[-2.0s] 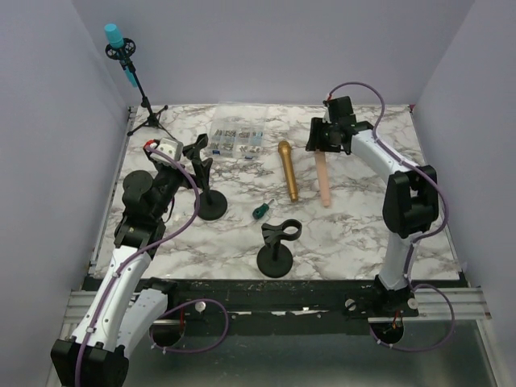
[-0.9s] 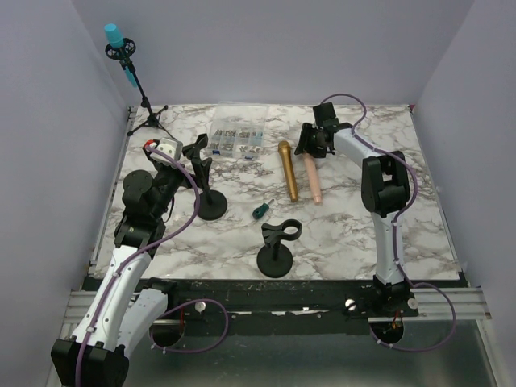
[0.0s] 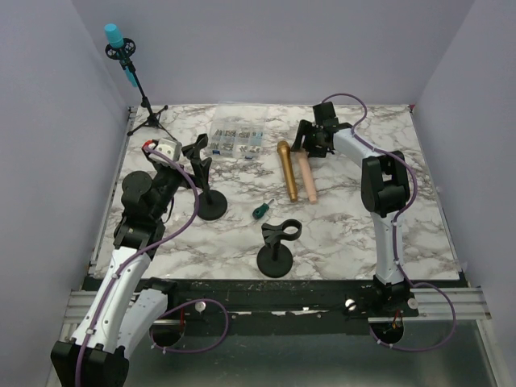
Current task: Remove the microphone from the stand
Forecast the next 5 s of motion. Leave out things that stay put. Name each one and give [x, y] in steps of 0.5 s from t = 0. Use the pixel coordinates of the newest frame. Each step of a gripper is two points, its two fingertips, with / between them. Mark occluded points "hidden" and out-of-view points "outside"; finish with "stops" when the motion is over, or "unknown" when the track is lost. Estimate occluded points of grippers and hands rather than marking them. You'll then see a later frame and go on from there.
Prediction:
black round-base microphone stand: [206, 187] [206, 187] [206, 187] [206, 187] [206, 187] [206, 186] [206, 186] [205, 188] [205, 194] [201, 208] [213, 225]
robot's left gripper: [179, 147]/[210, 157] [178, 146]/[210, 157] [176, 142]/[205, 149] [180, 153]/[197, 139] [191, 165]/[198, 148] [195, 152]/[197, 144] [194, 156]/[196, 152] [195, 164]/[197, 160] [198, 175]/[201, 172] [202, 190]/[205, 187] [218, 211]/[220, 208]
robot's right gripper: [293, 150]/[309, 155] [291, 143]/[311, 150] [300, 158]/[321, 164] [305, 166]/[325, 169] [305, 170]/[325, 172] [305, 168]/[325, 170] [305, 169]/[325, 171] [305, 169]/[324, 171] stops

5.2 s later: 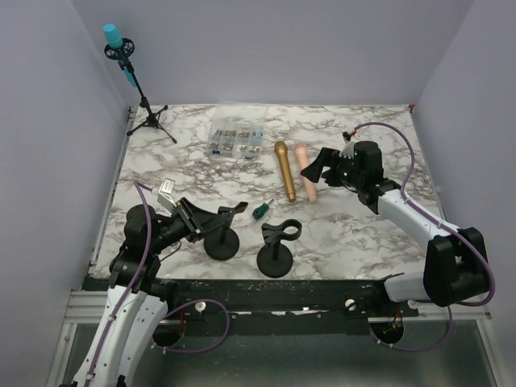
black round-base microphone stand: [223, 233] [226, 238] [230, 244] stops
black tripod microphone stand: [140, 92] [140, 92] [140, 92] [140, 92] [140, 92] [140, 92] [140, 92] [140, 92] [140, 92] [140, 93] [144, 102]
blue microphone: [121, 53] [121, 53] [121, 53] [121, 53] [121, 53] [121, 53] [121, 53] [121, 53] [121, 53] [121, 55] [125, 65]
robot's left gripper: [225, 219]/[227, 217] [230, 225]/[231, 223] [231, 230]/[231, 228] [232, 234]/[232, 232] [226, 243]/[230, 233] [178, 223]/[198, 217] [150, 150]/[180, 139] [132, 100]/[159, 87] [124, 90]/[147, 79] [133, 77]/[135, 76] [136, 91]/[138, 91]

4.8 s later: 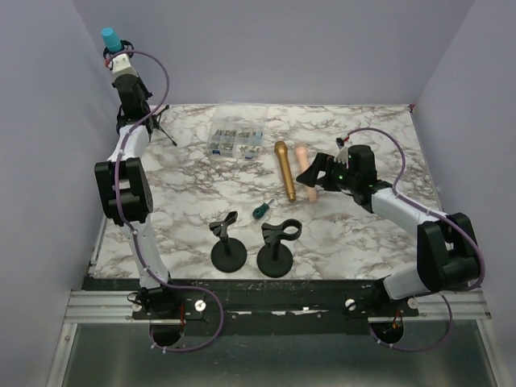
black tripod microphone stand: [140, 94] [152, 118] [177, 153] [180, 160] [181, 161] [181, 161] [181, 161] [181, 160] stops
blue microphone: [120, 57] [134, 81] [170, 114] [174, 124] [175, 125] [175, 125] [175, 124] [172, 115] [165, 97] [170, 91] [222, 137]
robot's left gripper: [133, 83]/[135, 82] [146, 109]/[148, 108] [172, 145]/[174, 145] [176, 159]/[184, 159] [157, 157]/[188, 154] [142, 109]/[176, 104] [147, 102]/[178, 102] [153, 103]/[167, 103] [153, 85]/[168, 86] [131, 64]/[150, 66] [208, 120]/[218, 125]
robot's right gripper: [298, 178]/[316, 181] [298, 175]/[316, 178] [299, 175]/[317, 178] [300, 175]/[318, 178] [300, 176]/[318, 178] [300, 176]/[319, 178] [298, 172]/[317, 174] [288, 174]/[308, 174] [291, 169]/[312, 170] [291, 171]/[312, 171] [283, 170]/[300, 164]

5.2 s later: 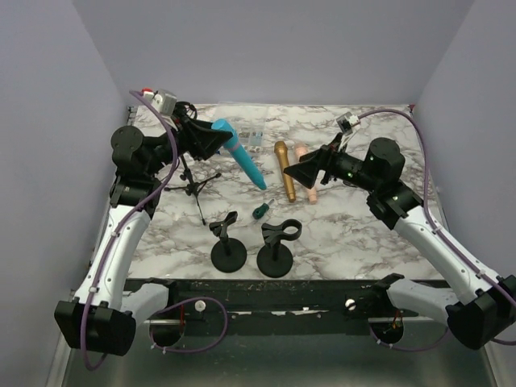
blue microphone: [239, 152] [258, 168] [265, 178] [266, 178] [279, 177] [310, 171] [328, 170] [325, 175] [320, 174] [316, 175] [314, 176]
robot's left gripper: [222, 125]/[229, 130] [243, 135]/[246, 137] [255, 143]/[258, 144] [257, 144]/[259, 146] [254, 147]/[262, 152] [226, 133]/[248, 147] [196, 144]/[224, 162] stops
robot's right gripper: [285, 169]/[299, 158] [260, 176]/[267, 165] [256, 168]/[264, 162] [257, 164]/[261, 161] [269, 158]/[276, 155] [310, 154]/[320, 153] [320, 153]/[330, 153] [317, 166]/[326, 166] [313, 163]/[322, 162] [308, 160]/[322, 160] [305, 160]/[325, 161]

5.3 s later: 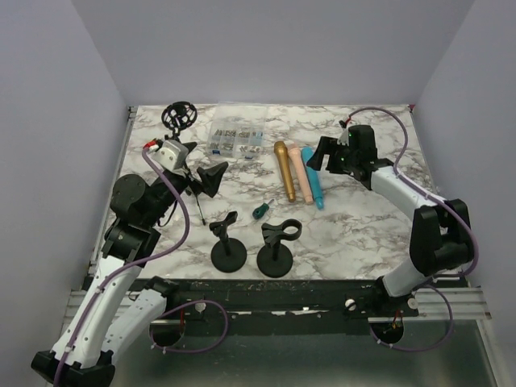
robot's left gripper: [196, 143]/[226, 162] [170, 178]/[200, 184] [178, 207]/[203, 200] [170, 191]/[180, 178] [177, 180]/[184, 172] [183, 178]/[187, 172] [187, 175]/[187, 173] [185, 176]/[184, 174] [186, 181]/[181, 174] [181, 188]/[184, 176] [175, 180]/[192, 174]

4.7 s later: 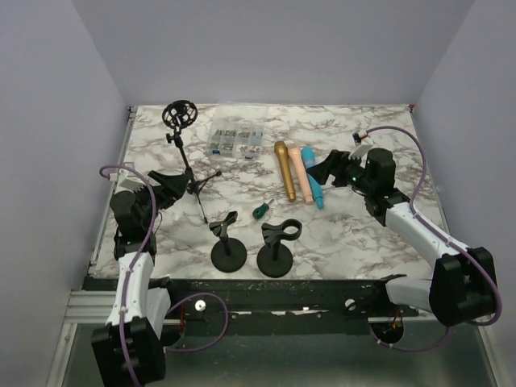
robot's left gripper: [174, 182]/[187, 174] [174, 178]/[192, 173] [184, 177]/[195, 175] [185, 176]/[189, 175] [188, 178]/[190, 176] [189, 178]/[189, 175] [187, 179]/[186, 174] [180, 191]/[184, 177] [175, 185]/[187, 178] [179, 180]/[186, 176] [183, 177]/[185, 175]

